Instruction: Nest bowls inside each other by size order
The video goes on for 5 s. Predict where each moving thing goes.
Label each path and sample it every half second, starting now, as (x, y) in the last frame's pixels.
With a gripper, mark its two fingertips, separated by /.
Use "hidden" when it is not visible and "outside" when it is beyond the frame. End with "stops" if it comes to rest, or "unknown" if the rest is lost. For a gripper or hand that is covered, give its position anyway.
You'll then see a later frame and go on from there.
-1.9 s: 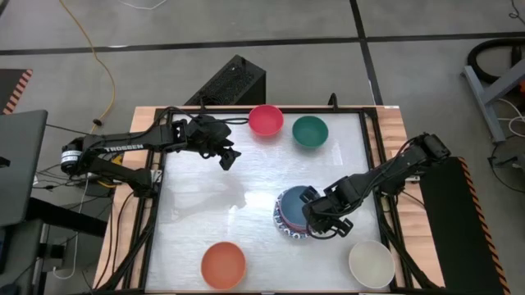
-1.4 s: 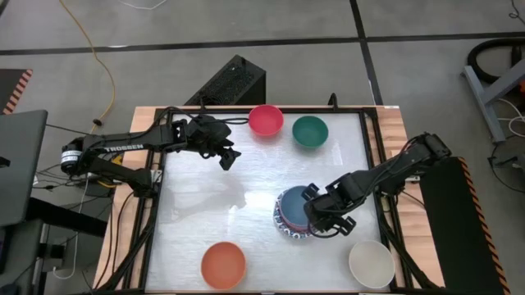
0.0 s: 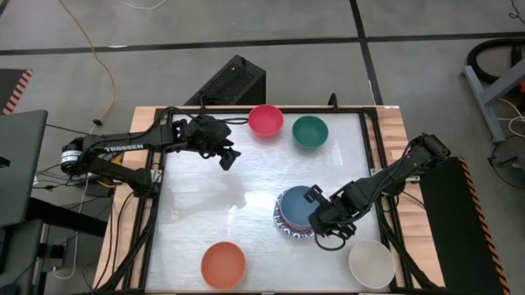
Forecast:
robot's right gripper: (319, 216)/(319, 216) (320, 217)/(320, 217) (320, 214)/(320, 214) (323, 215)/(323, 215) (324, 216)/(324, 216) (344, 241)/(344, 240) (365, 235)/(365, 235) (367, 227)/(367, 224) (363, 229)/(360, 218) (369, 235)/(362, 222) (368, 243)/(362, 229)

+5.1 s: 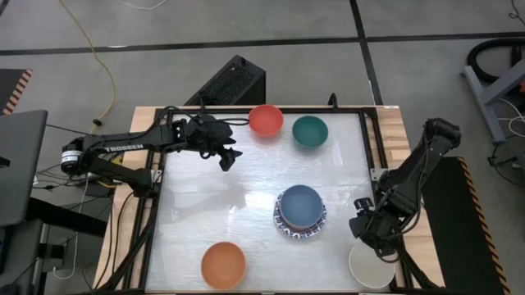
cream bowl: (372, 264) (372, 264) (372, 264) (371, 265) (366, 267) (356, 258) (346, 249) (336, 238) (324, 222) (312, 206) (307, 203)
robot's right gripper: (368, 243)/(362, 230) (363, 249)/(358, 235) (363, 253)/(357, 239) (358, 251)/(355, 243) (358, 249)/(358, 249) (356, 247)/(356, 247) (349, 237)/(349, 236) (328, 219)/(328, 219) (317, 200)/(317, 200) (309, 184)/(310, 184) (304, 186)/(304, 186)

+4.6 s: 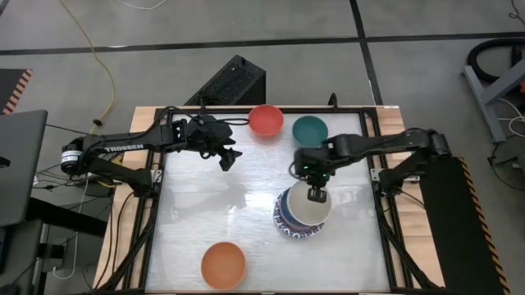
robot's right gripper: (308, 185)/(308, 184) (302, 185)/(302, 185) (300, 188)/(300, 187) (297, 187)/(297, 187) (299, 186)/(299, 186) (302, 185)/(302, 185) (304, 184)/(304, 183) (304, 186)/(303, 181) (301, 181)/(300, 173) (303, 184)/(302, 181) (314, 195)/(314, 195)

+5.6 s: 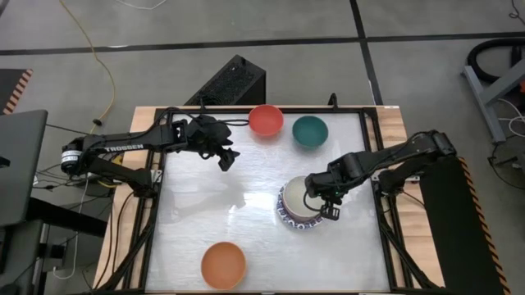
robot's left gripper: (234, 143)/(240, 153) (234, 143)/(240, 153) (234, 143)/(240, 153) (234, 143)/(240, 153) (234, 143)/(240, 153) (237, 154)/(241, 165) (239, 162)/(241, 173) (238, 160)/(242, 171) stops
robot's right gripper: (325, 198)/(325, 198) (327, 200)/(327, 199) (325, 200)/(325, 200) (323, 200)/(323, 200) (313, 185)/(313, 184) (307, 166)/(307, 166) (304, 138)/(304, 137) (319, 113)/(323, 109) (319, 117)/(327, 110) (320, 122)/(328, 116) (318, 122)/(325, 115)

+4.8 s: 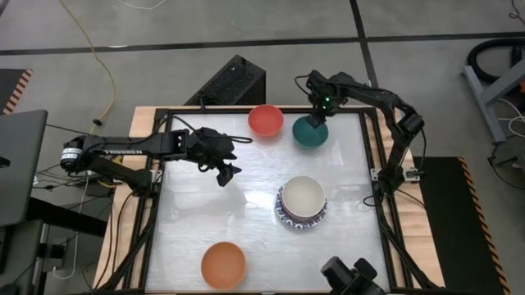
green bowl: (310, 132) (310, 132) (310, 132) (311, 133) (311, 134) (311, 131) (311, 125) (308, 118) (304, 111) (295, 115) (289, 132)
robot's right gripper: (319, 123)/(327, 116) (317, 120)/(324, 114) (316, 119)/(322, 113) (320, 129)/(325, 123) (321, 127)/(322, 126) (320, 128)/(320, 128) (317, 118)/(317, 117) (317, 109)/(317, 109) (312, 102)/(312, 102) (302, 104)/(302, 104) (292, 116)/(293, 116)

